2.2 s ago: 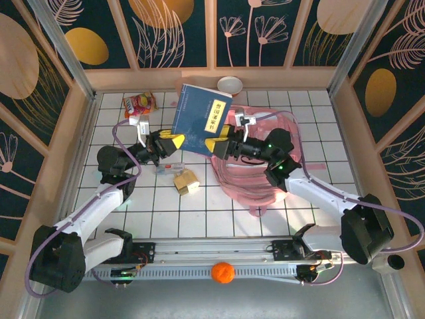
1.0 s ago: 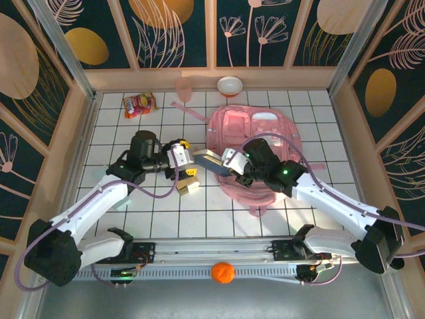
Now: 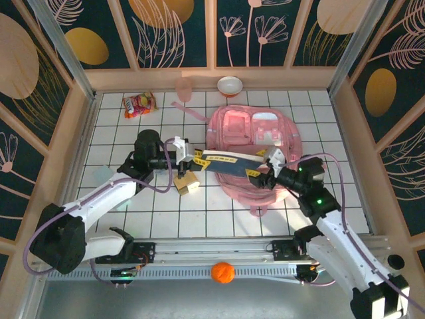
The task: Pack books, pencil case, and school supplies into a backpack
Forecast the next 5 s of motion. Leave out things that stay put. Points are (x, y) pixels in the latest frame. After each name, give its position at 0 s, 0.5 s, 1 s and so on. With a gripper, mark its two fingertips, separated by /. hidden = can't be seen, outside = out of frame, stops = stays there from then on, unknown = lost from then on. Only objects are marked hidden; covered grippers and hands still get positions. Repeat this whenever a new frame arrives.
blue book with yellow label: (229, 164) (235, 165) (255, 154) (275, 143) (295, 132) (294, 134) (292, 135) (304, 142) (290, 158) (259, 163) hidden
pink backpack: (254, 155) (254, 155) (253, 155) (253, 155) (253, 155) (246, 156) (238, 156) (231, 148) (228, 142) stops
robot's left gripper: (210, 159)/(210, 160) (212, 158)/(212, 159) (215, 135)/(221, 153) (246, 156)/(247, 176) (250, 161)/(249, 182) (251, 166)/(251, 179) (238, 171)/(238, 172) (236, 152)/(237, 152) (236, 131)/(237, 131) (236, 125)/(236, 125) (235, 125)/(236, 125)
robot's right gripper: (247, 169)/(256, 155) (251, 172)/(253, 165) (279, 148)/(280, 147) (305, 140)/(306, 141) (304, 143)/(305, 143) (303, 143)/(304, 144) (302, 144)/(303, 145) (315, 146)/(316, 147) (300, 165)/(300, 166) (272, 167)/(272, 168) (254, 154)/(254, 155)

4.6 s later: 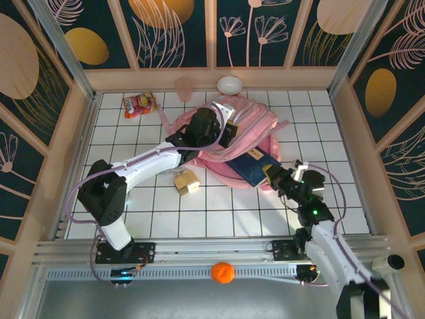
robot's left gripper: (236, 125)/(236, 125) (235, 124)/(235, 124) (235, 122)/(236, 123) (235, 122)/(235, 122) (234, 123)/(235, 123) (238, 152)/(239, 152) (237, 157)/(243, 167) (194, 123)/(210, 131) (178, 143)/(193, 145) (178, 144)/(193, 145) (184, 144)/(196, 146)
robot's right gripper: (265, 168)/(265, 169) (252, 148)/(252, 149) (245, 134)/(245, 135) (244, 138)/(247, 146) (261, 143)/(268, 151) (280, 142)/(292, 149) (269, 143)/(283, 143) (242, 163)/(254, 150) (238, 184)/(243, 167) (239, 175)/(239, 171) (244, 140)/(245, 140)

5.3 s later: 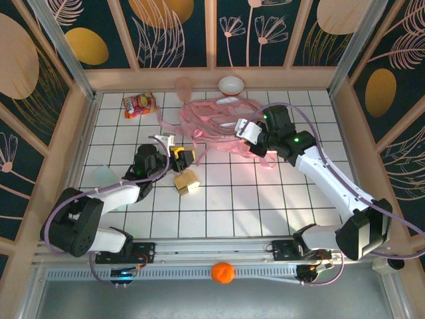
pink backpack: (227, 127) (228, 127) (228, 127) (227, 127) (227, 130) (227, 133) (227, 136) (226, 139) stops
robot's left gripper: (184, 149)/(194, 151) (190, 148)/(198, 151) (197, 143)/(198, 143) (204, 147)/(204, 147) (212, 155)/(212, 155) (214, 162)/(214, 162) (210, 175)/(210, 175) (218, 180)/(218, 180) (236, 184)/(239, 187) (220, 160)/(227, 176) (217, 160)/(219, 177)
robot's right gripper: (247, 137)/(247, 137) (247, 138)/(247, 138) (247, 138)/(247, 138) (247, 139)/(247, 139) (240, 145)/(240, 145) (228, 155)/(237, 146) (246, 160)/(260, 164) (248, 164)/(256, 170) (249, 162)/(256, 168) (252, 158)/(262, 162) (252, 162)/(262, 163)

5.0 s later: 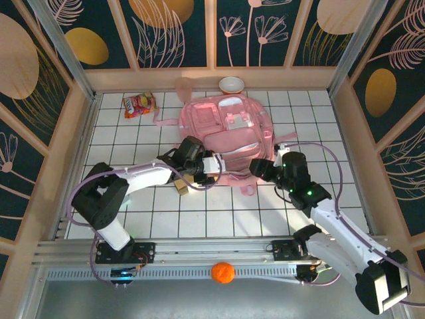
robot's left gripper: (217, 160)/(219, 177) (219, 163)/(221, 175) (219, 166)/(221, 171) (224, 169)/(224, 171) (214, 159)/(219, 174) (211, 160)/(213, 174) (217, 162)/(217, 162) (221, 155)/(221, 156) stops
robot's right gripper: (252, 162)/(262, 163) (239, 180)/(249, 179) (231, 178)/(241, 175) (228, 177)/(237, 175) (235, 168)/(246, 166) (238, 171)/(249, 169) (245, 169)/(255, 169) (232, 172)/(243, 173) (238, 164)/(244, 165) (237, 161)/(245, 162) (242, 159)/(245, 159)

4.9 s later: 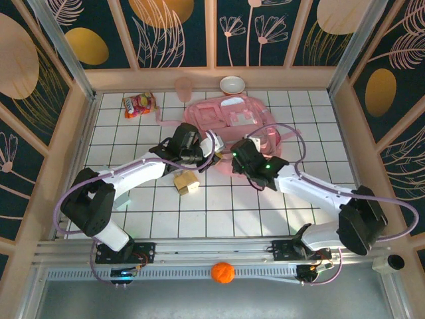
pink backpack: (232, 136) (232, 136) (230, 137) (229, 137) (228, 139) (228, 140) (228, 140) (227, 140) (224, 140) (224, 142) (222, 144)
robot's left gripper: (221, 155)/(221, 156) (221, 156)/(221, 156) (219, 155)/(219, 155) (209, 157)/(210, 159) (226, 161)/(229, 176) (230, 172)/(230, 172) (228, 173)/(228, 173) (220, 168)/(221, 168) (213, 157)/(217, 172) (231, 165)/(232, 175) (225, 176)/(225, 176)
robot's right gripper: (240, 159)/(243, 159) (242, 160)/(248, 161) (243, 160)/(243, 160) (244, 169)/(244, 169) (242, 175)/(242, 175) (243, 176)/(243, 176) (238, 176)/(241, 175) (245, 172)/(245, 172) (239, 176)/(240, 176) (238, 177)/(238, 177) (248, 174)/(248, 174)

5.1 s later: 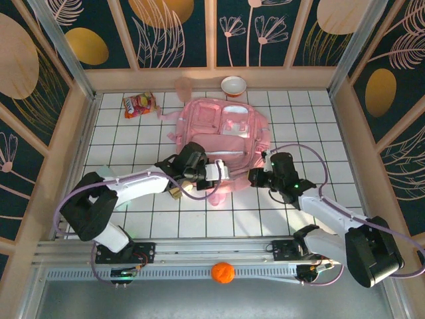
pink backpack: (222, 144) (220, 145) (220, 145) (218, 147) (215, 150) (216, 151) (216, 151) (216, 152) (217, 153) stops
small tan box: (180, 187) (177, 188) (177, 188) (173, 191) (169, 193) stops
robot's left gripper: (223, 176)/(223, 176) (222, 164)/(225, 180) (237, 168)/(239, 176) (230, 178)/(230, 178) (229, 175)/(229, 176) (219, 151)/(224, 169) (210, 157)/(212, 176) (215, 162)/(215, 162) stops
robot's right gripper: (250, 173)/(250, 173) (249, 172)/(249, 172) (249, 173)/(249, 173) (259, 166)/(259, 166) (262, 157)/(262, 157) (264, 147)/(270, 149) (250, 157)/(258, 157) (254, 157)/(263, 155) (258, 145)/(279, 134) (258, 143)/(270, 129) (257, 155)/(262, 140)

